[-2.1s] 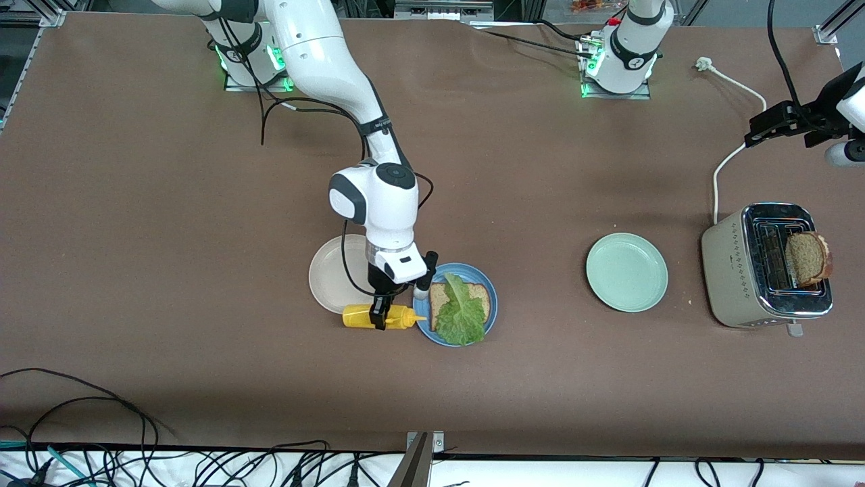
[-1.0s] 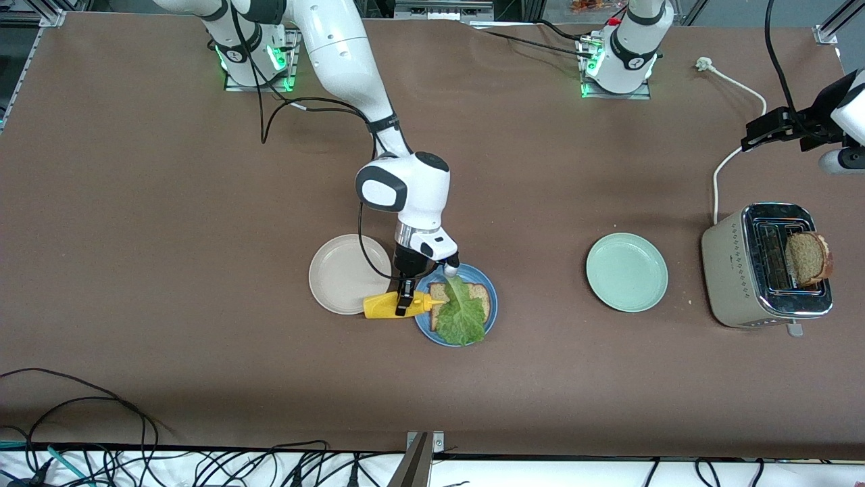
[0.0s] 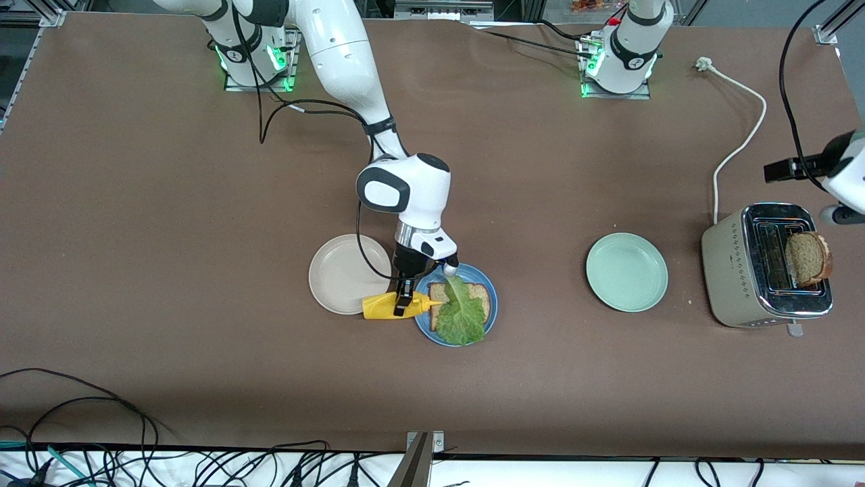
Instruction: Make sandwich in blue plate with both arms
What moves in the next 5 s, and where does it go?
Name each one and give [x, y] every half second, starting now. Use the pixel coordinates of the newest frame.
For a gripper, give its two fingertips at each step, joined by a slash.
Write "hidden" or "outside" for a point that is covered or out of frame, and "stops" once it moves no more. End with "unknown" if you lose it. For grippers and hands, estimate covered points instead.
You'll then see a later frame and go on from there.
yellow mustard bottle: [399, 306] [392, 303] [374, 293] [304, 284] [211, 263] [198, 257] [205, 261] [213, 261] [223, 261] stops
slice of brown bread: [807, 258] [807, 258] [807, 258] [807, 258] [807, 258] [807, 259] [812, 261] [834, 254] [832, 248] [814, 248] [736, 256]
robot's left gripper: [770, 177]/[827, 171] [790, 210]/[844, 210] [801, 229]/[851, 233] [801, 238]/[849, 243] [806, 241]/[838, 246] [817, 244]/[822, 245] [830, 248]/[835, 248] outside outside [840, 224]/[845, 226] [761, 228]/[765, 230]
robot's right gripper: [398, 315]/[398, 314] [397, 316]/[397, 315] [381, 303]/[382, 302] [308, 292]/[309, 290] [222, 270]/[223, 268] [210, 263]/[211, 262] [220, 265]/[220, 263] [225, 262]/[226, 261] [236, 262]/[236, 261] [238, 265]/[238, 264] [236, 272]/[239, 257]

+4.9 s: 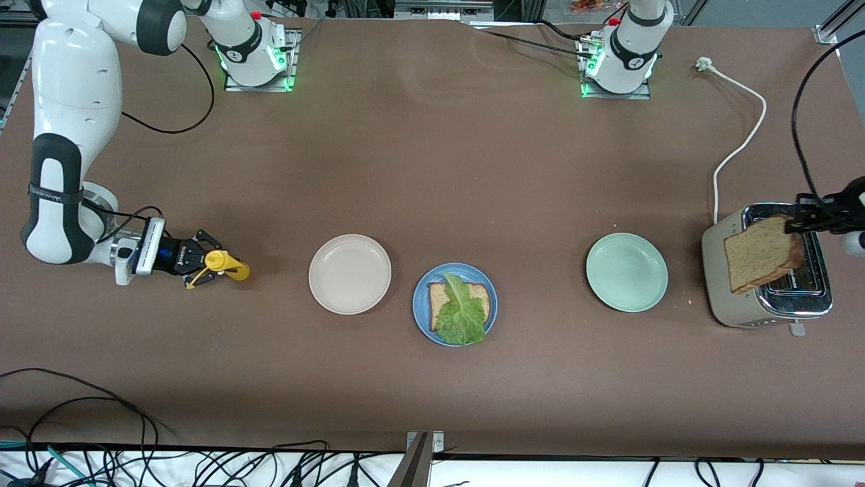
slice of brown bread: [764, 253] [632, 266] [540, 258] [482, 275] [457, 294] [454, 300] [456, 303] stops
robot's left gripper: [783, 228]/[788, 229] [655, 245]/[657, 246] [555, 235]/[558, 235] [494, 253]/[497, 253] [471, 276]/[473, 276] [459, 279]/[461, 279] [464, 282]/[466, 282] [474, 288]/[484, 289] [473, 286]/[498, 291] [492, 285]/[517, 290] [555, 247]/[590, 265]
robot's right gripper: [237, 269]/[239, 260] [225, 283]/[234, 248] [208, 281]/[218, 245] [184, 279]/[193, 243] [149, 291]/[158, 252] [126, 285]/[139, 245] [120, 258]/[151, 227] [125, 232]/[169, 211] [112, 211]/[162, 199] [105, 207]/[157, 197] [95, 208]/[147, 201]

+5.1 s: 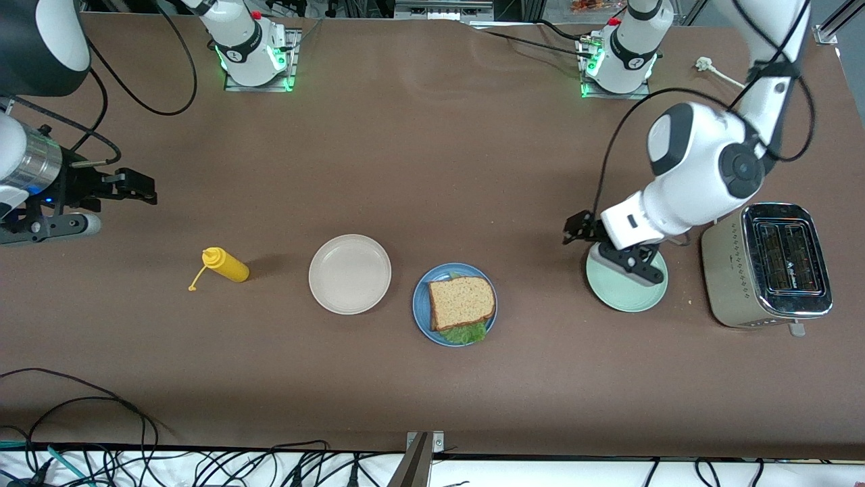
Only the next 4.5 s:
robot's left gripper: [566, 241]/[602, 260] [640, 215]/[685, 235] [717, 155]/[770, 171] [738, 124]/[796, 136] [731, 136]/[790, 145] stops
robot's right gripper: [100, 207]/[151, 200] [106, 205]/[158, 199] [97, 205]/[150, 201] [66, 209]/[120, 207] [40, 207]/[96, 208] [42, 205]/[98, 206] [59, 207]/[115, 206] [56, 206]/[113, 205] [59, 214]/[115, 214] [73, 215]/[128, 219]

